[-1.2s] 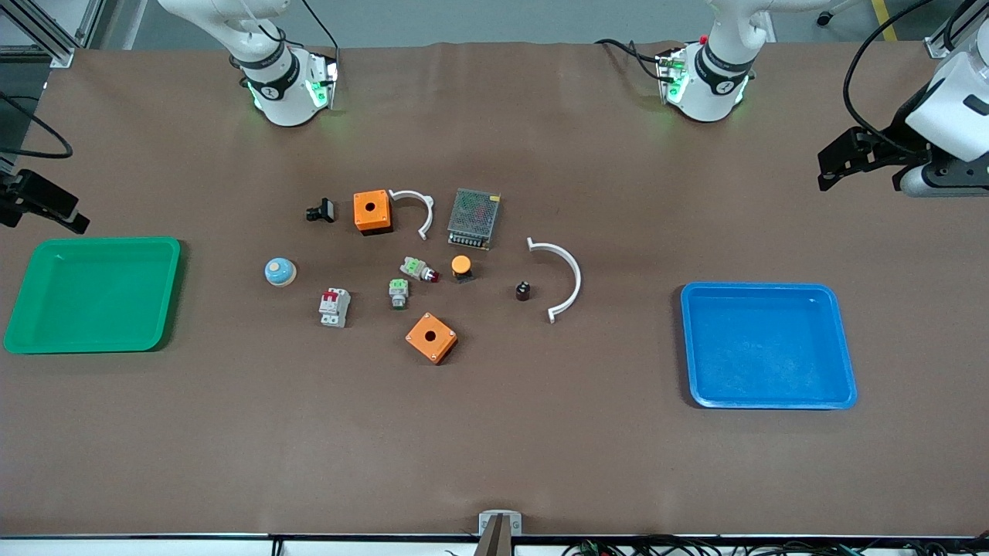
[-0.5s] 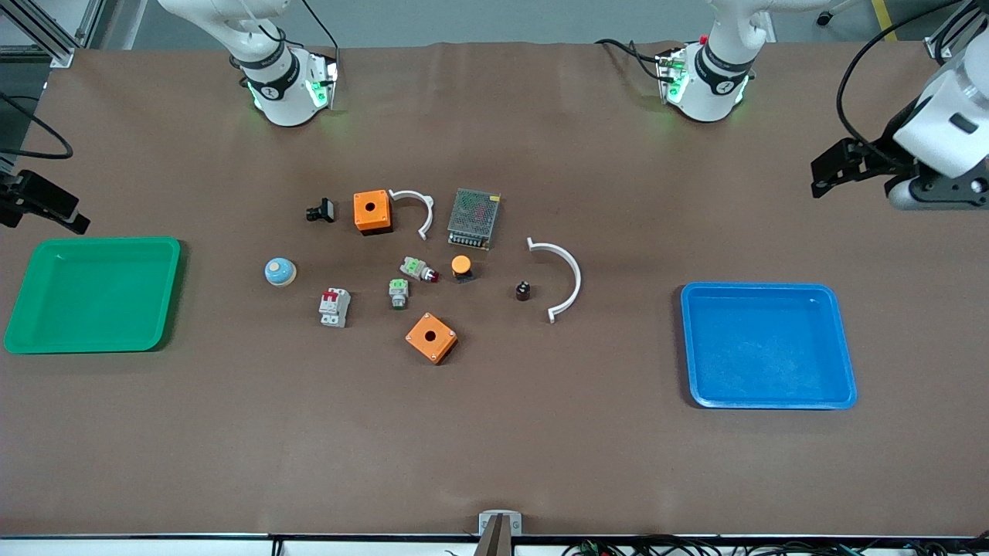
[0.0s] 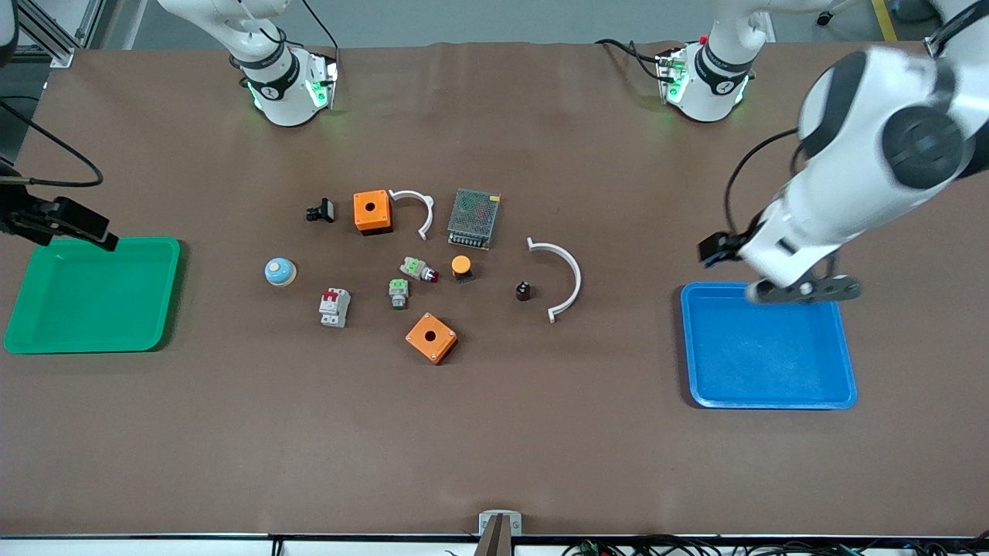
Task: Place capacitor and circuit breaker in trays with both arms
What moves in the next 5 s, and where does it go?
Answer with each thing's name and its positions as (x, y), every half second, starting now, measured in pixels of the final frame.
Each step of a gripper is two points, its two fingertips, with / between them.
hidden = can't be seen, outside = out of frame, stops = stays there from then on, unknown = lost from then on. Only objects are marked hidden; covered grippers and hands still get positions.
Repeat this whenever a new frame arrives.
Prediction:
white and red circuit breaker: (334, 306) (334, 306) (334, 306) (334, 306) (334, 306) (334, 306) (334, 306) (331, 306) (306, 306) (205, 291) (147, 288)
small black capacitor: (524, 290) (524, 290) (524, 290) hidden hidden hidden hidden hidden (590, 310) (676, 327) (723, 334)
robot's left gripper: (711, 261)/(768, 259) (620, 302)/(667, 292) (537, 300)/(575, 284) (514, 300)/(540, 285) (511, 294)/(533, 281) (513, 293)/(531, 282) (517, 293)/(530, 285) (522, 304)/(534, 296) (597, 311)/(611, 302) (688, 324)/(704, 317) (752, 342)/(768, 337)
robot's right gripper: (52, 240)/(112, 245) (138, 267)/(195, 266) (209, 282)/(262, 276) (281, 293)/(327, 290) (301, 301)/(343, 299) (308, 302)/(349, 300) (312, 301)/(349, 300) (324, 301)/(341, 301) (298, 299)/(316, 301) (180, 282)/(199, 285) (71, 267)/(90, 269)

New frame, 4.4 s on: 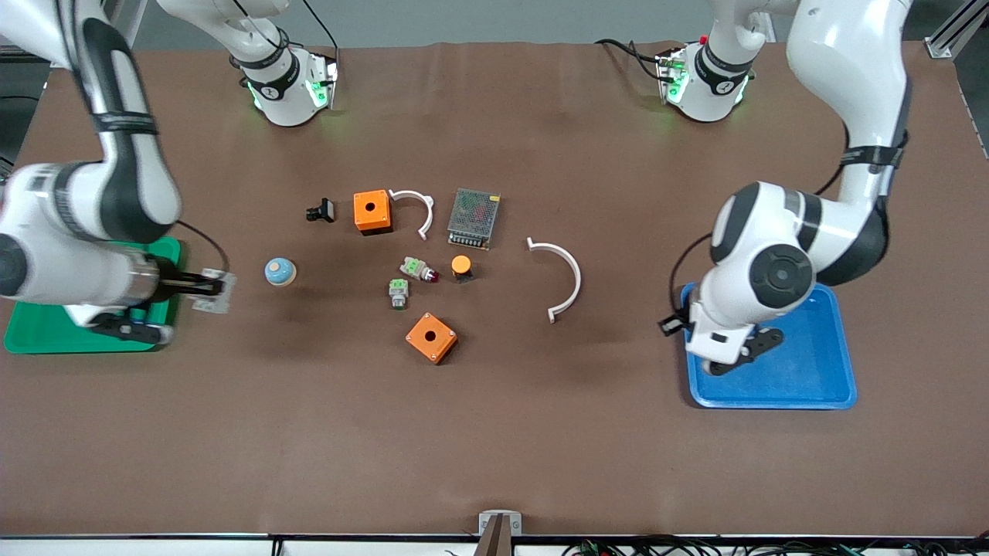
white and red circuit breaker: (213, 292) (155, 289) (96, 286) (68, 286) (76, 291) stops
small black capacitor: (669, 326) (716, 333) (763, 340) (788, 344) stops
robot's left gripper: (674, 323)/(689, 315) (746, 341)/(761, 335) (778, 345)/(793, 342) (785, 345)/(800, 342) (782, 351)/(823, 346) (834, 316)/(893, 313) (874, 257)/(942, 255) (872, 203)/(945, 203) (839, 181)/(910, 184) (835, 171)/(905, 174) (830, 169)/(899, 174)
robot's right gripper: (201, 283)/(220, 286) (81, 268)/(100, 270) (44, 269)/(63, 270) (62, 286)/(80, 286) (70, 290)/(88, 290) (40, 286)/(80, 285) outside/(40, 225) (79, 212)/(135, 212) (101, 214)/(157, 214) (74, 215)/(134, 216) (54, 214)/(116, 216)

